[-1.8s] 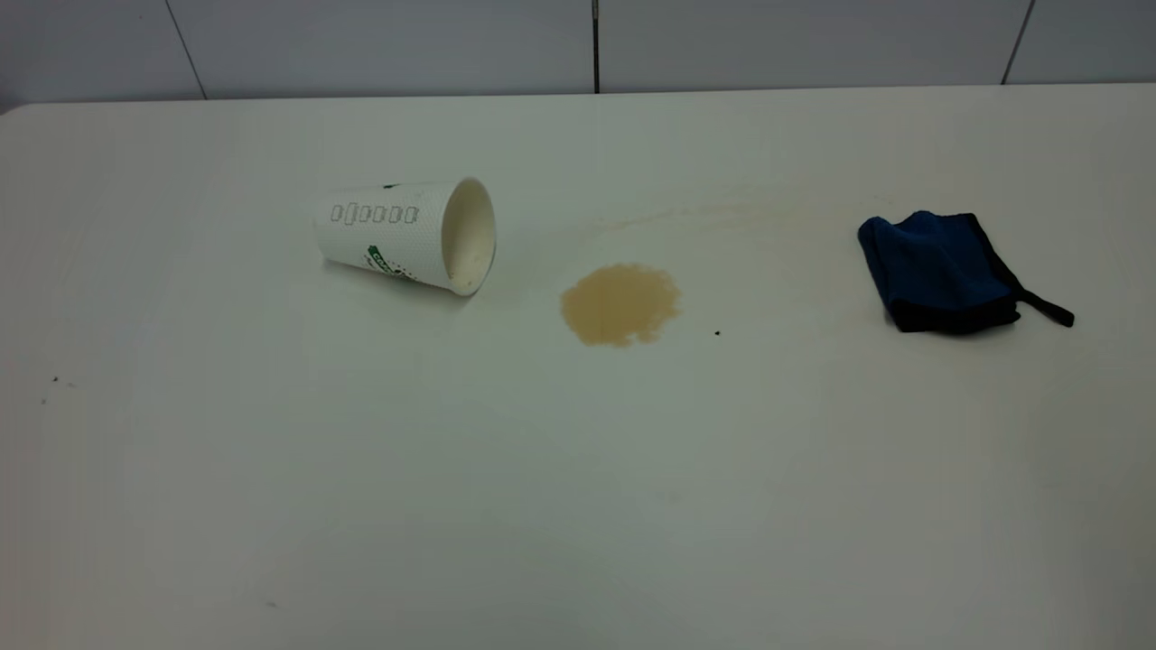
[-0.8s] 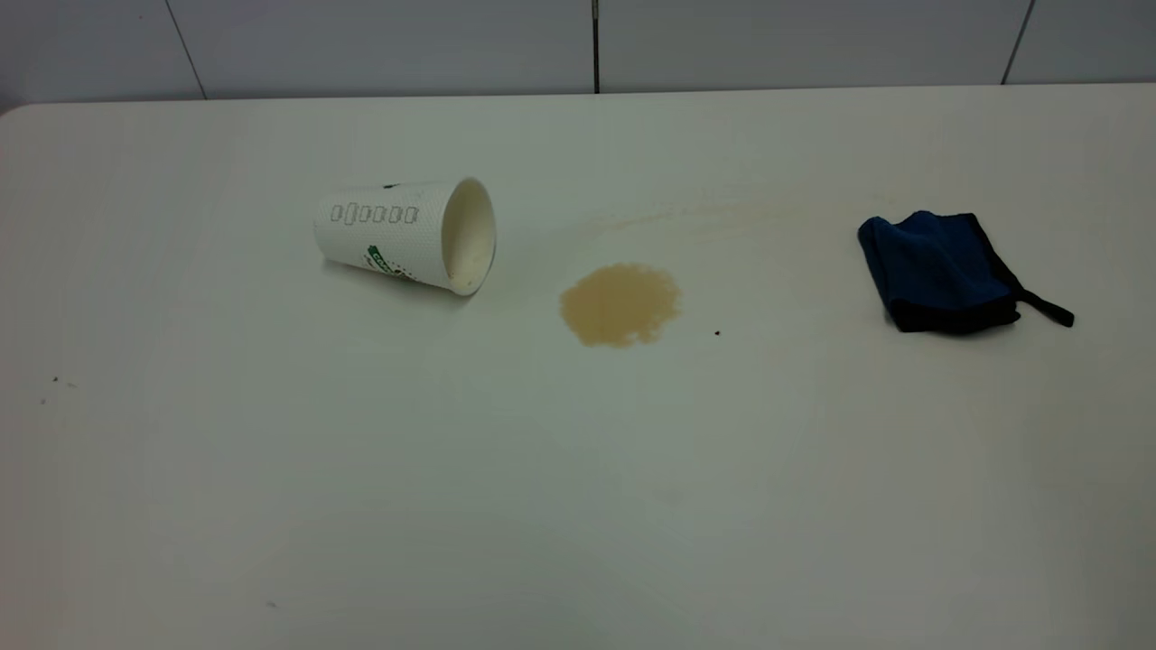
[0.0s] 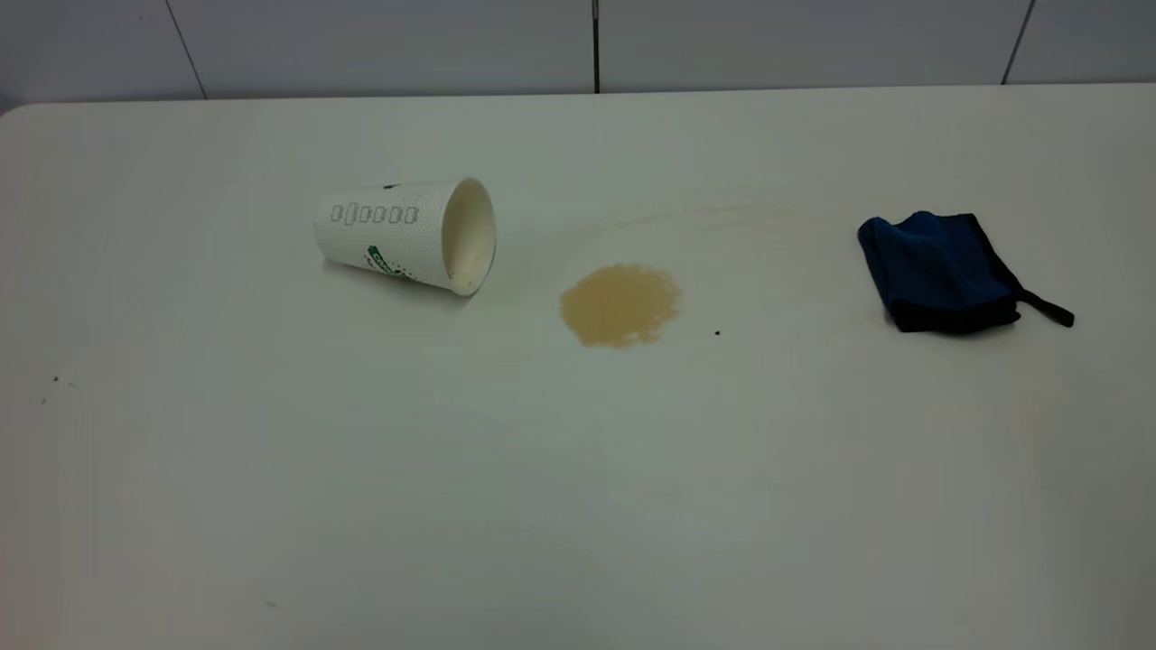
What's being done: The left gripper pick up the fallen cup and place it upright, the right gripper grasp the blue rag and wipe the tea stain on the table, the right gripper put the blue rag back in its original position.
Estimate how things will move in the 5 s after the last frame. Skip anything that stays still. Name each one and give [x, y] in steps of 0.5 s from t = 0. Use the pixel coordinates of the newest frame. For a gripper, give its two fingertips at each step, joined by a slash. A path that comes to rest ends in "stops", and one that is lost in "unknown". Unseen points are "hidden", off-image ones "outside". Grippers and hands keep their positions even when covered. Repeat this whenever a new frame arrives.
white paper cup: [408, 235] [408, 235] [408, 235] [408, 235] [408, 235] [408, 235] [410, 223] [415, 175] [421, 126] [427, 119] [433, 164]
robot's left gripper: outside outside outside outside [399, 45]/[466, 134] [427, 128]/[483, 202] [393, 152]/[446, 218] [373, 173]/[381, 185] [400, 31]/[400, 32] [392, 67]/[393, 67] [415, 130]/[416, 130]

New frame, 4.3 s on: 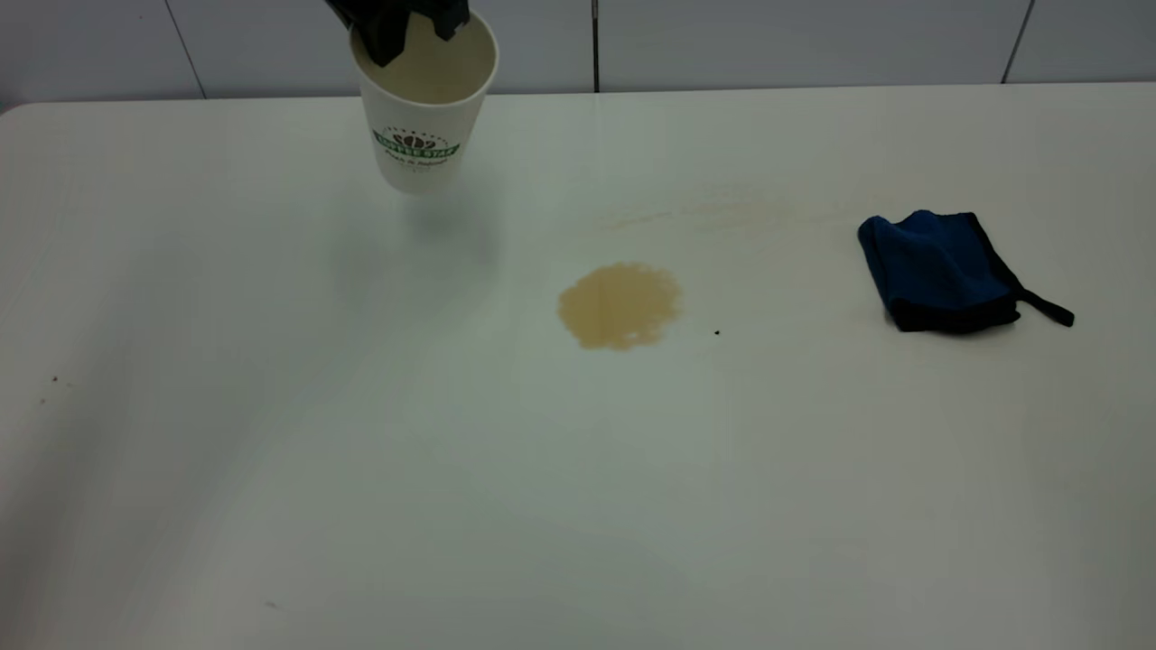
white paper cup: [424, 99] [431, 144] [437, 190] [440, 216] stops
robot's left gripper: [385, 51]/[386, 51] [410, 104]/[411, 104] [412, 153]/[415, 154] [398, 182]/[421, 185] [350, 66]/[422, 68] outside outside outside outside outside outside

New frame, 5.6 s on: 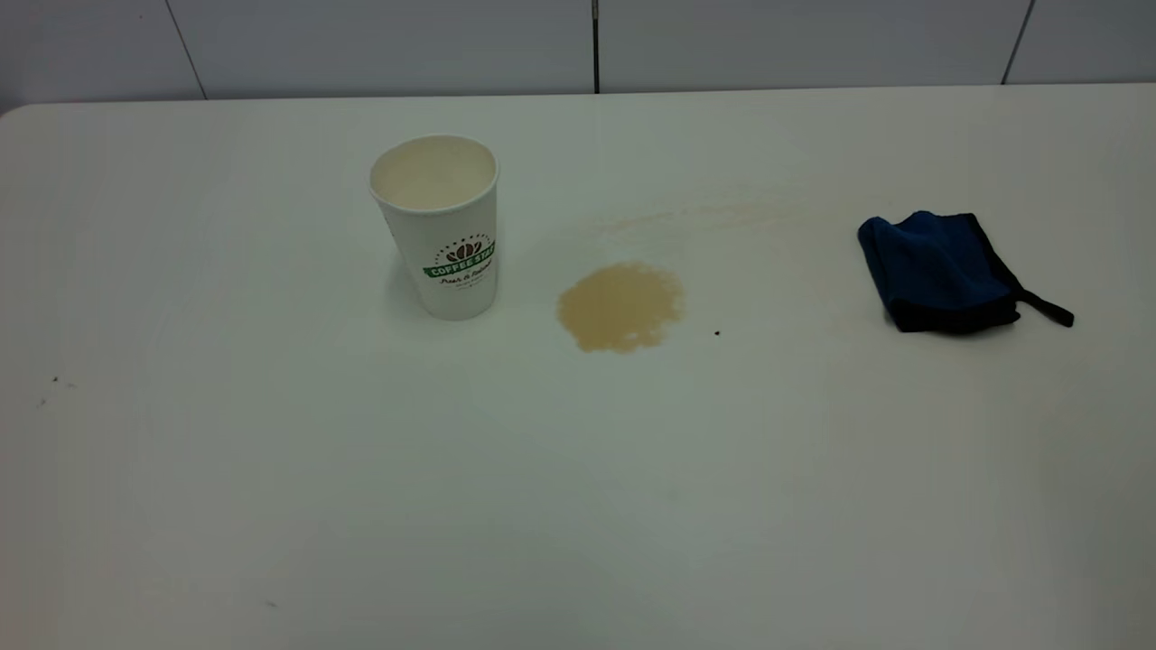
blue rag: [946, 273] [946, 273] [946, 273] [946, 273] [946, 273] [946, 273] [911, 283] [857, 298] [802, 313] [732, 321] [652, 324]
robot's right gripper: outside outside outside outside [1143, 33]/outside [974, 139]/[1069, 135] [910, 236]/[988, 229] [907, 259]/[964, 252] [877, 270]/[883, 269] [621, 309]/[627, 307] [541, 322]/[547, 320]

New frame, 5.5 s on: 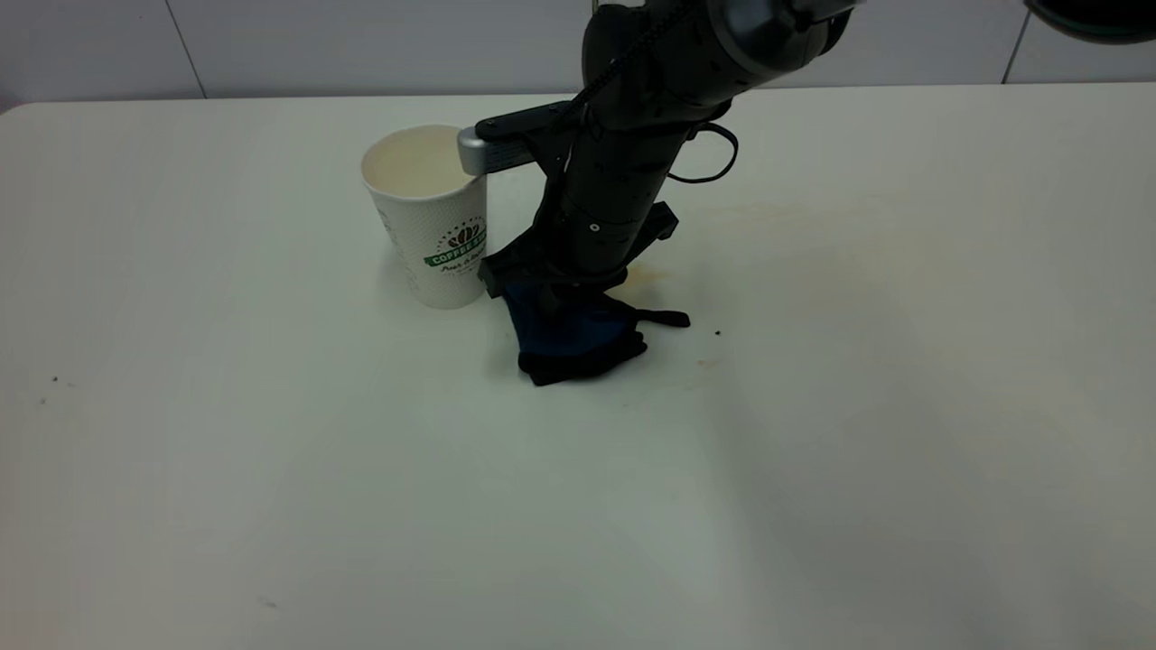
blue rag: [574, 327] [706, 282] [838, 237] [954, 260] stops
robot's right gripper: [552, 303]/[558, 300] [647, 251]/[653, 250] [829, 223]/[835, 224] [931, 239]/[953, 241] [928, 130]/[1015, 134] outside outside outside outside outside outside

